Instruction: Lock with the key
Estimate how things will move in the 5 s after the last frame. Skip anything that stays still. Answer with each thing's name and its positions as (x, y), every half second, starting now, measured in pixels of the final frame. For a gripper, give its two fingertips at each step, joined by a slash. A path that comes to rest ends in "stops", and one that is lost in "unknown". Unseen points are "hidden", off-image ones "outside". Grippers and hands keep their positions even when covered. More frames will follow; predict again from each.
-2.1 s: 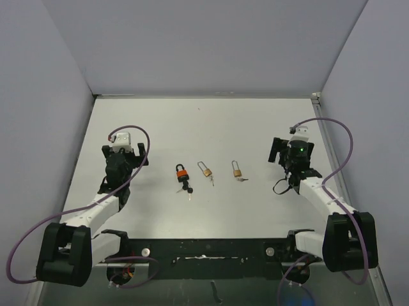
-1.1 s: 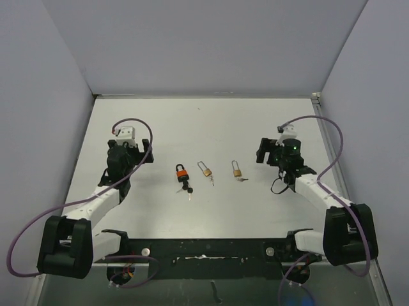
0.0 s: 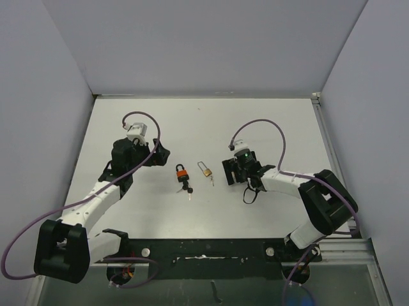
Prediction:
brass long-shackle padlock with key: (237, 170) hidden hidden (221, 146) (219, 148) (216, 153) (214, 160) (214, 161) (215, 163) (210, 159) (205, 157)
robot's left gripper: (151, 150)/(169, 151) (149, 153)/(168, 154) (149, 152)/(168, 153) (156, 148)/(173, 150) (177, 139)/(187, 153) (192, 141)/(195, 161) (201, 147)/(201, 160) (206, 154)/(205, 161) (208, 158)/(208, 158) (203, 144)/(203, 144) (202, 150)/(202, 150)
robot's right gripper: (230, 176)/(246, 171) (230, 175)/(239, 172) (233, 174)/(238, 172) (220, 154)/(225, 151) (225, 148)/(228, 145) (221, 160)/(221, 155) (219, 166)/(218, 161) (218, 168)/(217, 163) (217, 168)/(217, 163) (211, 175)/(215, 154) (211, 173)/(218, 155)

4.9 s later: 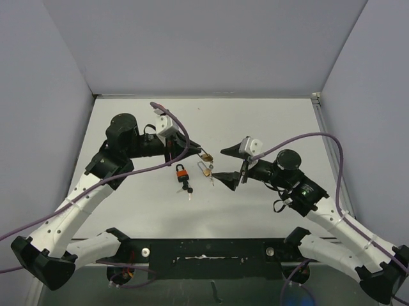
brass long-shackle padlock with key: (205, 156) (206, 161) (206, 160) (206, 159) (206, 162) (207, 163) (207, 165) (208, 164) (211, 162) stops
robot's left gripper: (202, 149)/(202, 149) (204, 155)/(204, 155) (205, 154)/(205, 155) (205, 153)/(205, 153) (205, 155)/(205, 155) (204, 158)/(204, 158) (206, 159)/(206, 159) (208, 158)/(208, 158) (210, 156)/(210, 156) stops
robot's right gripper: (212, 173)/(220, 153) (209, 170)/(214, 156) (205, 169)/(208, 159) (205, 165)/(205, 163) (204, 169)/(204, 166) (204, 173)/(204, 170) (205, 173)/(205, 170) (205, 171)/(205, 169) (208, 168)/(209, 166) stops

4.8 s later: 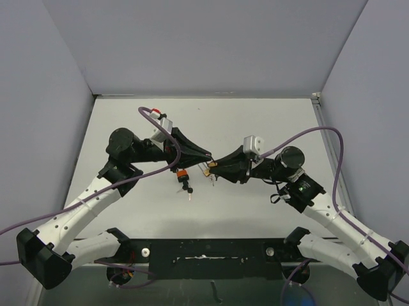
brass long-shackle padlock with key: (212, 162) (213, 160) (221, 159) (234, 159) (228, 156) (220, 156) (216, 157) (215, 157) (214, 157) (212, 159) (211, 160)
robot's left gripper: (213, 158)/(213, 158) (212, 155)/(212, 155) (212, 155)/(212, 155) (216, 168)/(216, 175) (208, 163)/(207, 177) (203, 155)/(201, 178) (200, 151)/(200, 164) (203, 152)/(203, 158) (201, 155)/(201, 155) (198, 158)/(198, 158) (198, 156)/(198, 156)
robot's right gripper: (209, 169)/(210, 166) (211, 166)/(211, 163) (214, 159)/(214, 156) (235, 159)/(236, 155) (232, 158)/(232, 154) (224, 159)/(224, 156) (221, 161)/(221, 157) (217, 160)/(218, 157) (217, 160)/(217, 157) (213, 165)/(213, 162) (212, 165)/(212, 162)

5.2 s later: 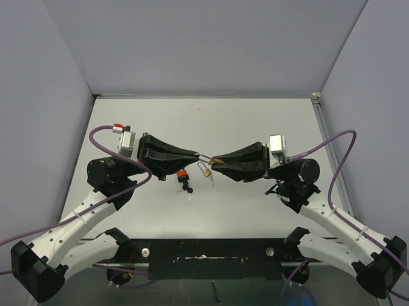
brass long-shackle padlock with key: (212, 159) (212, 154) (211, 151) (212, 148) (213, 144) (216, 145) (218, 145) (218, 146) (218, 147) (215, 148) (207, 160)
robot's left gripper: (199, 155)/(199, 155) (201, 150)/(201, 150) (201, 146)/(201, 146) (202, 145)/(202, 145) (217, 156)/(217, 156) (211, 163)/(210, 168) (208, 150)/(208, 167) (209, 145)/(210, 158) (208, 149)/(208, 153) (209, 148)/(209, 149) (204, 141)/(204, 141)
robot's right gripper: (212, 165)/(212, 162) (211, 160)/(211, 156) (211, 156)/(211, 152) (212, 153)/(212, 150) (215, 143)/(216, 139) (223, 142)/(224, 139) (221, 143)/(222, 140) (220, 146)/(221, 143) (218, 147)/(218, 144) (218, 149)/(221, 141) (231, 161)/(242, 146)

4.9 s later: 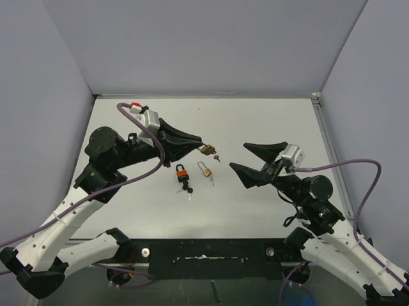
brass long-shackle padlock with key: (206, 149) (210, 210) (217, 217) (217, 217) (217, 217) (218, 217) (218, 218) (218, 219) (218, 219) hidden hidden
robot's left gripper: (202, 140)/(202, 141) (210, 148)/(211, 149) (206, 165)/(213, 174) (215, 197)/(224, 208) (218, 204)/(224, 210) (217, 208)/(222, 214) (227, 217)/(229, 219) (229, 216)/(231, 219) (197, 180)/(203, 183) (189, 163)/(196, 166) (176, 162)/(185, 165)
robot's right gripper: (231, 161)/(242, 145) (223, 162)/(226, 156) (233, 165)/(243, 157) (239, 155)/(251, 148) (240, 156)/(252, 147) (243, 156)/(256, 147) (248, 153)/(263, 143) (252, 152)/(266, 142) (255, 157)/(269, 149) (229, 202)/(241, 193) (214, 226)/(228, 211)

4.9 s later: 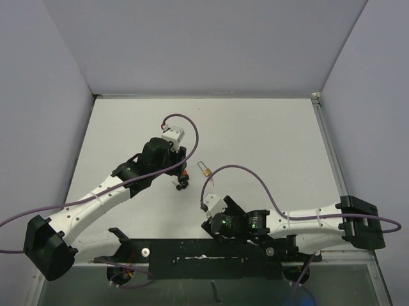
robot's left gripper: (177, 161)/(186, 164) (176, 164)/(185, 167) (177, 164)/(185, 167) (178, 164)/(186, 167) (184, 167)/(192, 171) (204, 195)/(209, 204) (202, 193)/(205, 207) (208, 190)/(209, 205) (218, 194)/(215, 210) (218, 204)/(216, 218) (219, 205)/(217, 218)
robot's right gripper: (215, 229)/(228, 213) (217, 224)/(228, 212) (216, 217)/(221, 213) (216, 210)/(216, 210) (226, 200)/(228, 199) (225, 181)/(238, 174) (236, 175)/(250, 168) (257, 151)/(277, 147) (261, 148)/(284, 143) stops

